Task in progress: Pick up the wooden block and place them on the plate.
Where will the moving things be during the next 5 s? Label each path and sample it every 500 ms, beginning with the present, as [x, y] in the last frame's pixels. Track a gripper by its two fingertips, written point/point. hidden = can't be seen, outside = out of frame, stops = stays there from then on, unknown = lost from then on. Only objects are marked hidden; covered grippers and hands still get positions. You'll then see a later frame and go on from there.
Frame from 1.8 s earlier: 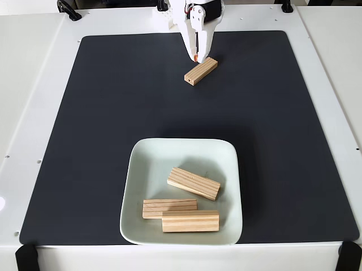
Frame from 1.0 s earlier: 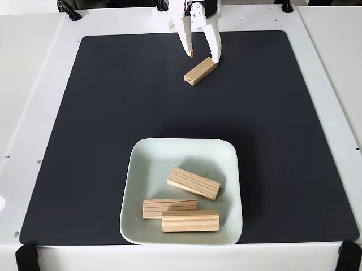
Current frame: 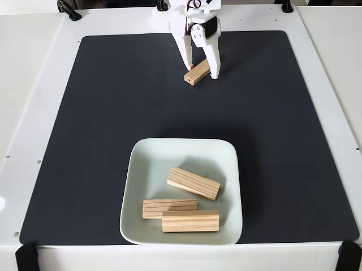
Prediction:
wooden block: [201, 71] [201, 71] [200, 71] [206, 73] [218, 93] [167, 142] [157, 151] [162, 166] [166, 176] stops
gripper: [190, 73]/[209, 82] [195, 72]/[214, 81] [196, 72]/[211, 79] [198, 73]/[205, 76] [217, 95]/[221, 97] [168, 147]/[167, 151] [154, 151]/[152, 156] [154, 147]/[142, 176] [161, 146]/[153, 169] [187, 101]/[187, 100] [185, 19]/[185, 16]

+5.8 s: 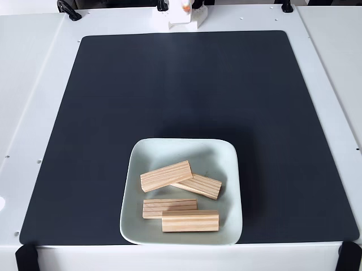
gripper: [183, 19]/[183, 17] [181, 63]/[181, 63] stops

